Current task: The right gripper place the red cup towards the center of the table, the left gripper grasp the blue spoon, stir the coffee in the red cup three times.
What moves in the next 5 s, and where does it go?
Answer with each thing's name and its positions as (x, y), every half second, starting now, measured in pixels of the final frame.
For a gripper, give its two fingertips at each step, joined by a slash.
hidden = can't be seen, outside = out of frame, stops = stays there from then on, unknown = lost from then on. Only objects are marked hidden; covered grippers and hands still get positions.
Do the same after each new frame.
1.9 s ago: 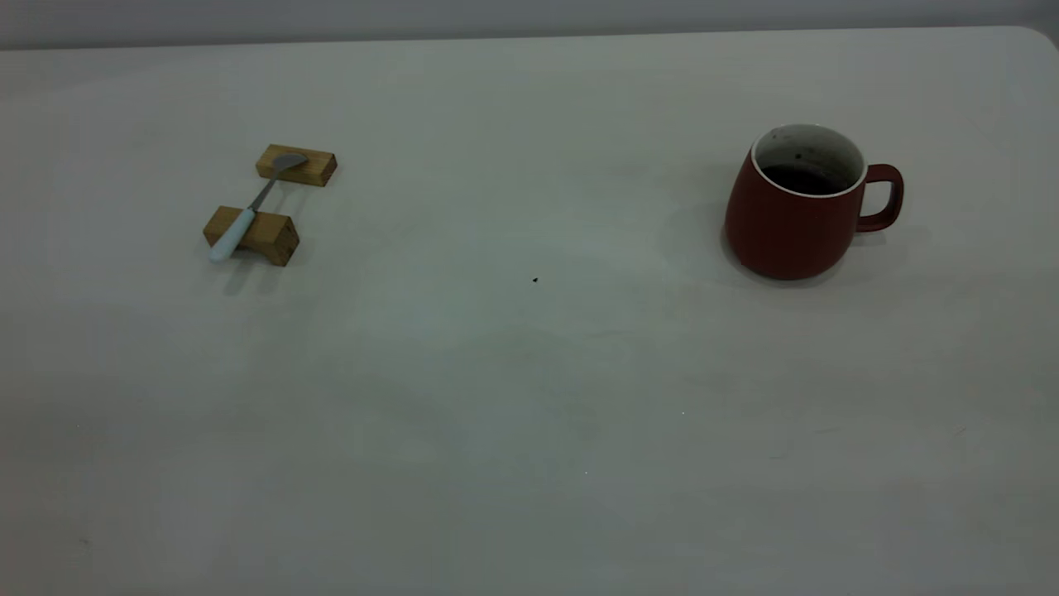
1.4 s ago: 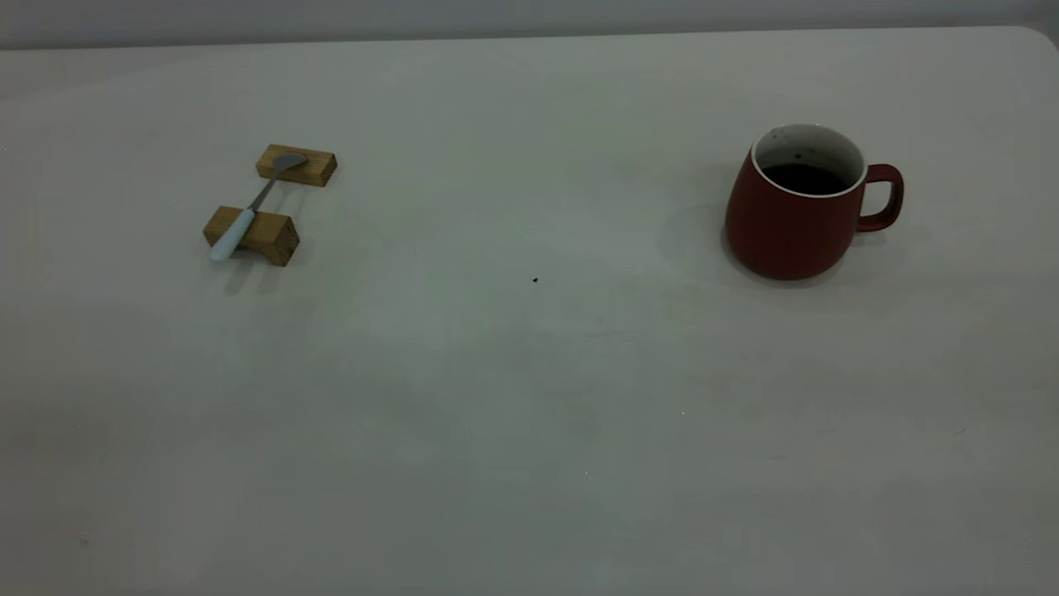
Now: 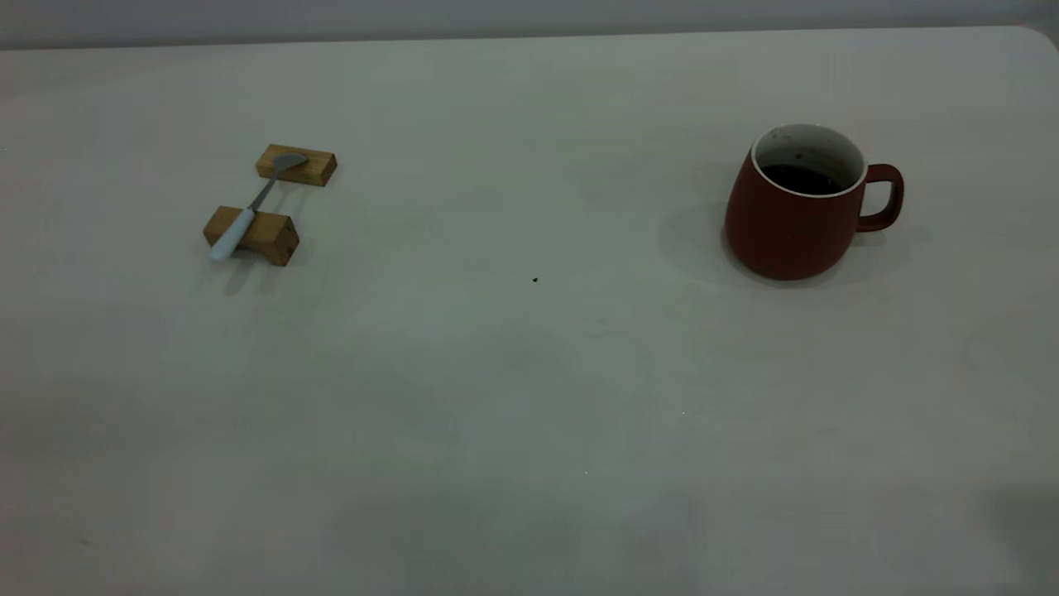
red cup: (803, 202) (803, 202) (803, 202) (803, 202) (798, 201) (793, 200) (733, 195) (614, 214) (556, 225) (544, 225) (544, 225)
robot's right gripper: outside outside (981, 130)/(1007, 72) (916, 160)/(927, 106) (874, 192)/(876, 139) (864, 219)/(866, 187) (801, 216)/(801, 202) (674, 220)/(677, 205) (613, 233)/(617, 218) (592, 241)/(612, 197) (628, 109)/(667, 52)

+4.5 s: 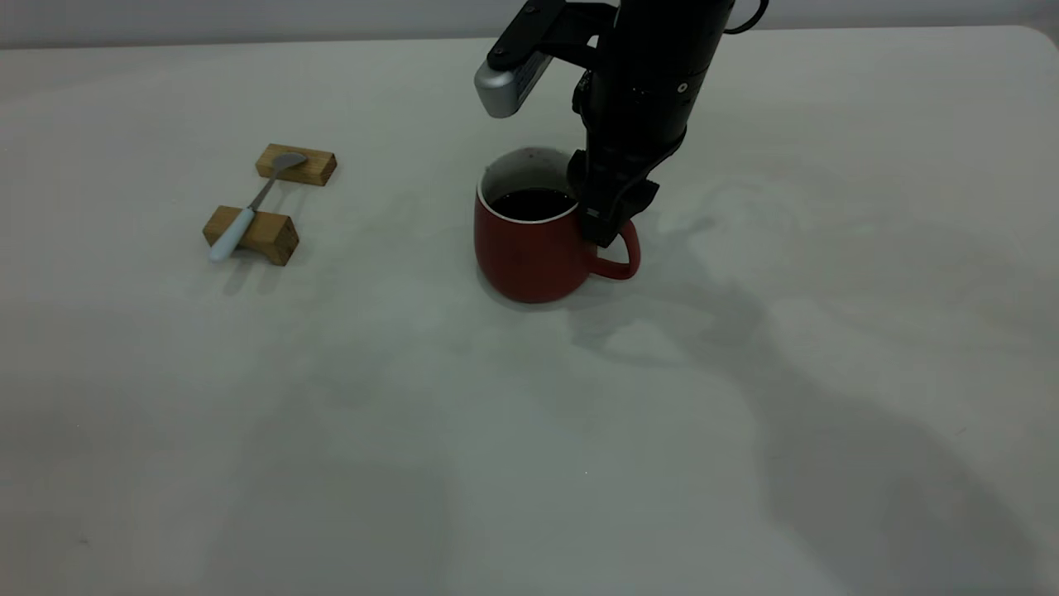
robot's left gripper: outside outside outside outside outside outside outside outside outside outside (102, 172)/(195, 174)
robot's right gripper: (592, 240)/(612, 198) (622, 128)/(659, 71) outside outside outside outside outside outside outside stops

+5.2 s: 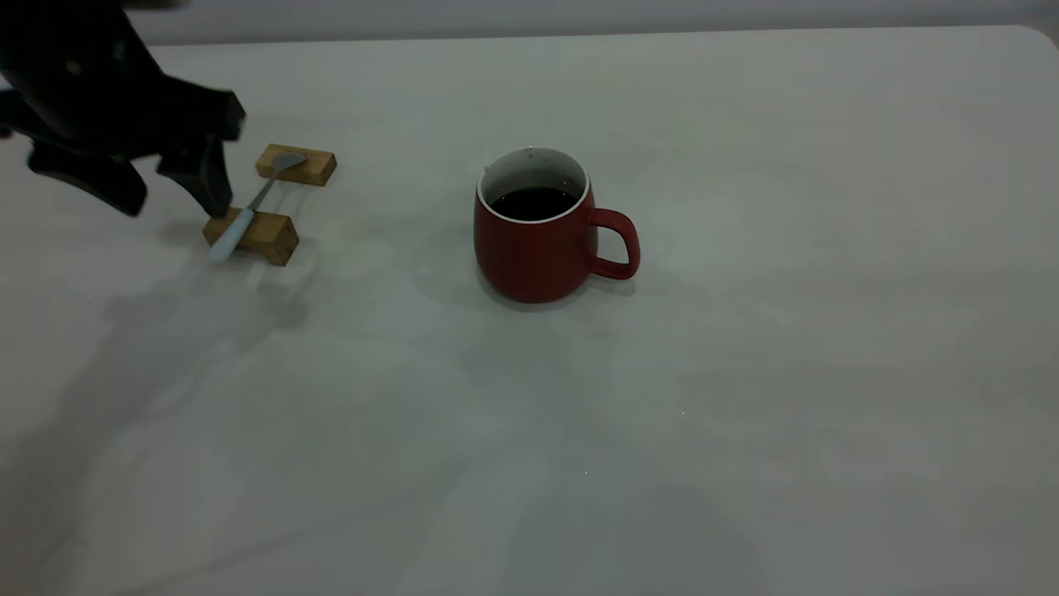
blue-handled spoon: (253, 209) (254, 207) (269, 171) (292, 129) (463, 44) (525, 108) (541, 136) (552, 144) (564, 152) (547, 166) (530, 180)
robot's left gripper: (137, 202)/(224, 205) (189, 249)/(266, 252) (228, 259)/(260, 260) (301, 135)/(321, 124) outside (558, 28)/(561, 16) (575, 101)/(575, 87) (576, 135)/(578, 122) (584, 105)/(587, 91) (554, 124)/(559, 109) (561, 153)/(568, 140)

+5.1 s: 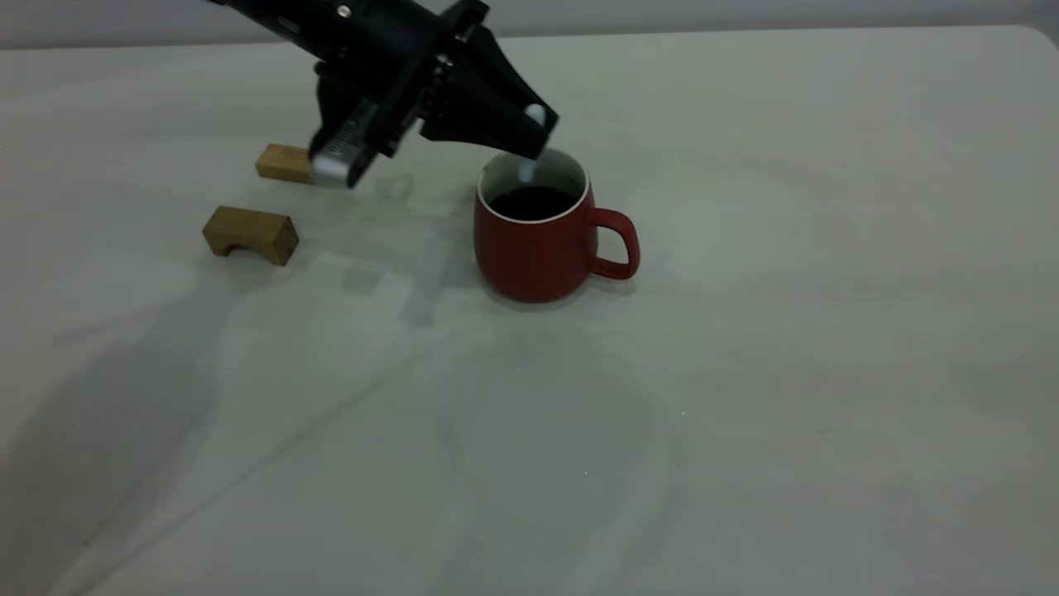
blue-handled spoon: (526, 184) (546, 183) (548, 173) (534, 171) (515, 179) (498, 185) stops
robot's left gripper: (543, 149)/(550, 135) (586, 129)/(592, 114) (537, 135)/(543, 122) (553, 127)/(561, 107) (527, 130)/(555, 78) outside outside outside outside outside outside

